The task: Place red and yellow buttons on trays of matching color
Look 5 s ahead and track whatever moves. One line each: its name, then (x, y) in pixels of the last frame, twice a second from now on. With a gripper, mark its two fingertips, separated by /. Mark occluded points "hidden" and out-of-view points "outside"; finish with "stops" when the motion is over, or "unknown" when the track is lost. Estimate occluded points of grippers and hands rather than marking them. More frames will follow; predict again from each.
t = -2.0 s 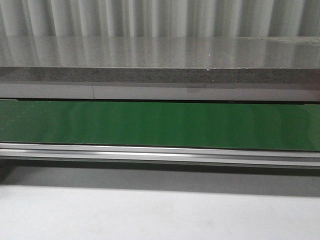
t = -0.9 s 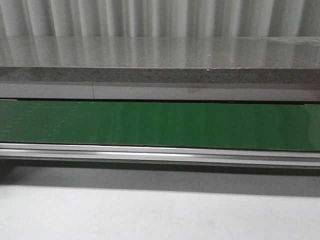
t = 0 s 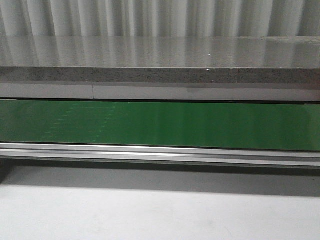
red mushroom push button: hidden hidden hidden hidden hidden hidden hidden (2, 114) (13, 108) (36, 108) (62, 108)

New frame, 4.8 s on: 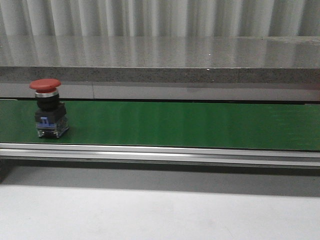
red mushroom push button: (50, 108) (77, 109) (103, 109) (131, 109) (158, 110) (185, 110) (213, 111) (242, 112) (272, 112) (302, 113) hidden
yellow mushroom push button: hidden hidden hidden hidden hidden (5, 110) (19, 105) (42, 105) (68, 106) (94, 106) (119, 106)
robot's right gripper: outside outside outside outside outside outside outside outside outside (316, 90)/outside (308, 92)/outside

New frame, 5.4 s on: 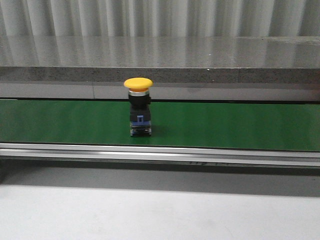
yellow mushroom push button: (139, 106) (166, 107) (191, 108) (218, 108) (243, 109) (271, 109) (287, 109) hidden hidden hidden hidden

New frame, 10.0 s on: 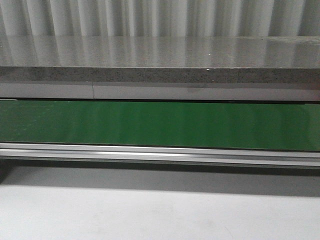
red mushroom push button: hidden hidden hidden hidden hidden (4, 109) (13, 108) (33, 108) (59, 108) (86, 109) (110, 109)

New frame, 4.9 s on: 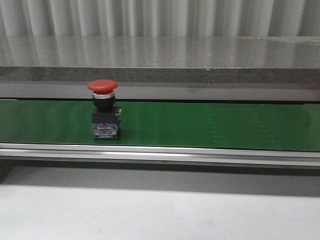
red mushroom push button: (105, 109) (131, 109) (159, 110) (186, 110) (213, 111) (243, 112) (273, 113) (290, 111) hidden hidden hidden
yellow mushroom push button: hidden hidden hidden (2, 116) (16, 109) (39, 108) (65, 109) (91, 109) (117, 109) (142, 110) (163, 110)
robot's right gripper: outside outside outside outside outside outside (288, 69)/outside (277, 94)/(297, 94) outside outside outside

